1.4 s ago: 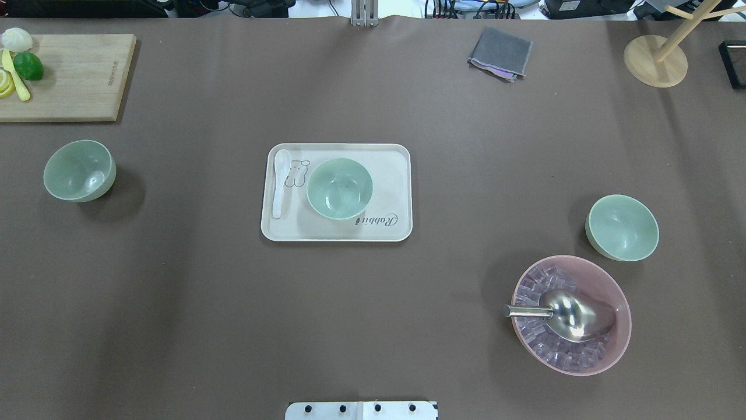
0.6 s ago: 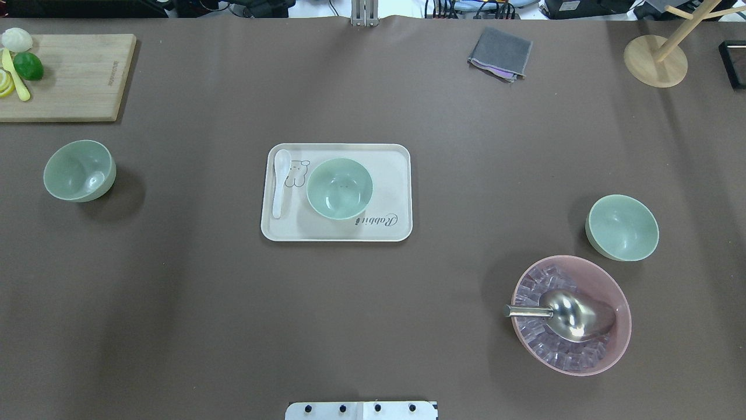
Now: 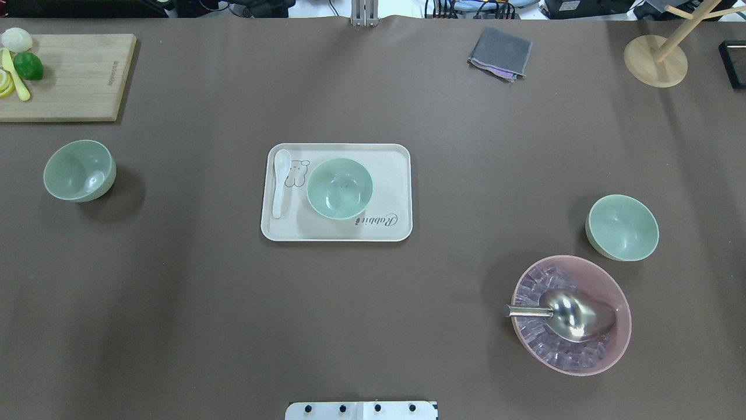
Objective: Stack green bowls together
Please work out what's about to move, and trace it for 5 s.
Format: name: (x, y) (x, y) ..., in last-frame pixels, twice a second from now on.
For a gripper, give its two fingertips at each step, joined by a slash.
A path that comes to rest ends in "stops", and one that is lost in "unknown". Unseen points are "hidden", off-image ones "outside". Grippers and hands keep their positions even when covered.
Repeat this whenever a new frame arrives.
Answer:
pale green bowl: (621, 228) (621, 228) (621, 228) (621, 228) (621, 228) (621, 228) (621, 228) (621, 231) (588, 206) (509, 159) (426, 149)
robot's left gripper: outside outside outside outside outside outside outside outside outside outside/(6, 123) (14, 137)/(54, 139)
robot's right gripper: outside outside (706, 154)/(745, 151) (661, 178)/(700, 171) (647, 209)/(682, 198) (645, 219)/(667, 212) (641, 223)/(662, 216) (647, 221)/(649, 221) (616, 201)/(618, 201) (539, 152)/(541, 152) (459, 155)/(461, 156)

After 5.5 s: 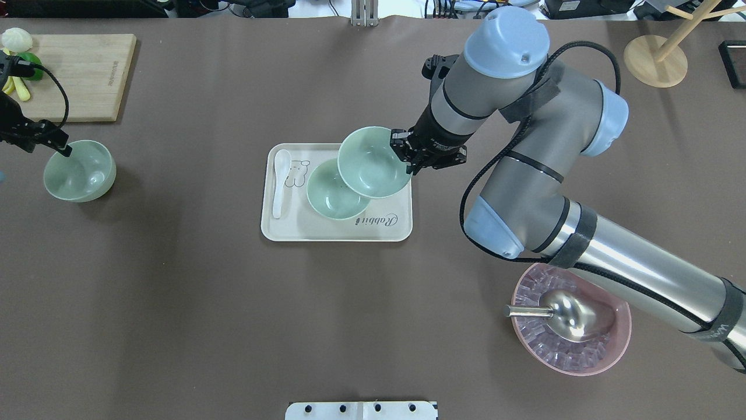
pale green bowl: (374, 162) (354, 171) (347, 175) (342, 179) (337, 178) (340, 185) stops
pale green bowl: (79, 170) (79, 170) (82, 169) (89, 164) (98, 161) (132, 139) (210, 135) (280, 145) (325, 165) (337, 173) (337, 181)
robot's left gripper: (34, 148)/(68, 152) (43, 152)/(65, 155) (55, 158)/(63, 159) (60, 158)/(61, 159) (66, 156)/(68, 157) (100, 139)/(101, 139) (171, 128)/(172, 128) (257, 152)/(259, 152) (292, 170)/(294, 170) (302, 176)/(303, 176) (302, 176)/(311, 175)
robot's right gripper: (412, 169)/(414, 170) (391, 178)/(393, 179) (383, 184)/(385, 185) (377, 186)/(379, 187) (370, 184)/(372, 185) (365, 182)/(376, 185) (373, 163)/(413, 176) (470, 133)/(511, 144) (546, 127)/(586, 133) (582, 131)/(622, 134) (589, 132)/(629, 135)

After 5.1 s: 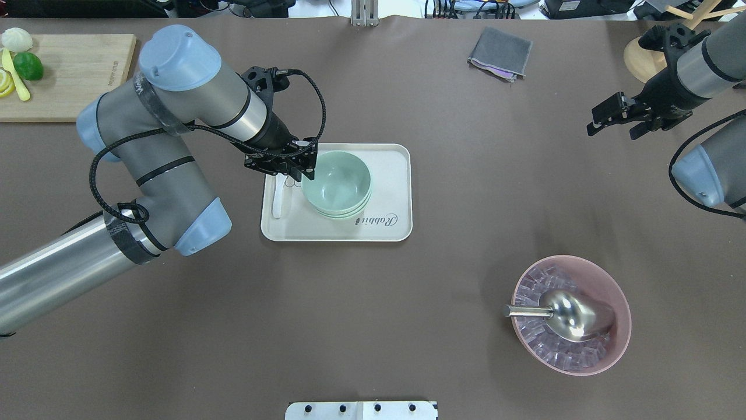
robot's left gripper: (302, 177)/(313, 175) (282, 171)/(324, 164) (200, 154)/(242, 150) (46, 136)/(92, 145) outside outside outside outside stops
robot's right gripper: (590, 132)/(629, 135) (593, 130)/(633, 133) (628, 125)/(668, 125) (684, 115)/(725, 110) (745, 111)/outside outside stops

